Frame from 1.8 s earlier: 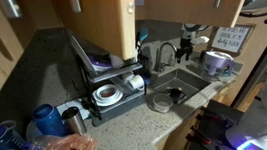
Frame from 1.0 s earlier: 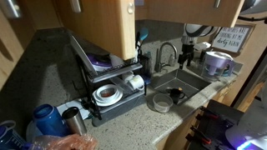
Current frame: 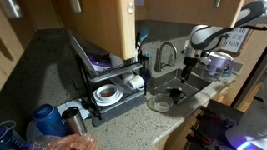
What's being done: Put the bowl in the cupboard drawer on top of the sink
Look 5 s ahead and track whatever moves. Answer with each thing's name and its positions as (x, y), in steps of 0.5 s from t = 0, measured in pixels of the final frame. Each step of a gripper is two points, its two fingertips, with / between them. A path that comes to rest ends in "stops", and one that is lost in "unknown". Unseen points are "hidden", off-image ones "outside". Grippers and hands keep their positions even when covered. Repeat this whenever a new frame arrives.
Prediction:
gripper: (185, 80)/(182, 83) (182, 80)/(181, 85) (179, 83)/(179, 89) (176, 88)/(176, 94) (177, 90)/(176, 96) (173, 91)/(173, 99) (173, 98)/(173, 105) (172, 102)/(173, 109) (170, 104)/(172, 112) (169, 106)/(170, 113) (169, 99)/(169, 104)

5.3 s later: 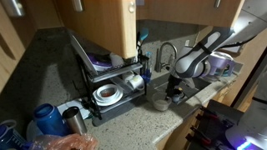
clear plastic bowl: (161, 101) (161, 101) (161, 101) (161, 101) (161, 101) (161, 101) (162, 102) (168, 94) (171, 88) (174, 77) (179, 63)
gripper: (167, 92)/(166, 99) (165, 96)/(167, 103) (167, 102)/(169, 110) (167, 103)/(170, 111) (166, 104)/(169, 112) (165, 104)/(167, 112) (166, 107)/(167, 111) (169, 102)/(169, 102) (172, 93)/(172, 93) (176, 84)/(176, 85) (182, 70)/(182, 70)

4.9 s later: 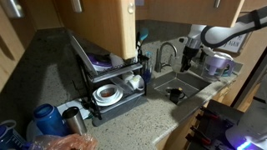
clear plastic bowl: (179, 64) (182, 55) (183, 51) (183, 47) (183, 46) (182, 41) (181, 33) (180, 27) (180, 22) (179, 18) hidden
gripper: (181, 71)/(181, 72) (186, 63)/(186, 63) (186, 55)/(186, 56) (186, 53)/(186, 54) (186, 54)/(187, 54) (186, 48)/(186, 49) (183, 39)/(184, 39) (181, 30)/(181, 30) (177, 23)/(177, 24) (178, 20)/(178, 20) (179, 16)/(179, 16)

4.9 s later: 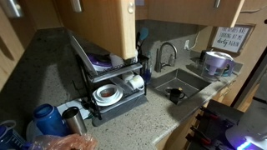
gripper: (179, 16)/(179, 17) (180, 12)/(181, 12) (181, 9)/(181, 9) (183, 4)/(183, 4) outside outside outside outside outside outside (171, 0)/(171, 1)

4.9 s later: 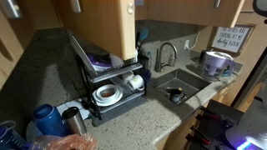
gripper: outside (171, 0)/(170, 0) outside outside outside outside outside outside (193, 5)/(193, 6) (193, 26)/(196, 27) (192, 42)/(196, 46)

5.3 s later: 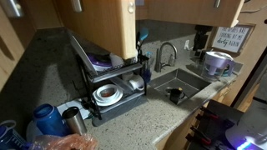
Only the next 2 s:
gripper: (194, 51)/(196, 56) (195, 62)/(194, 68) (195, 68)/(192, 74) stops

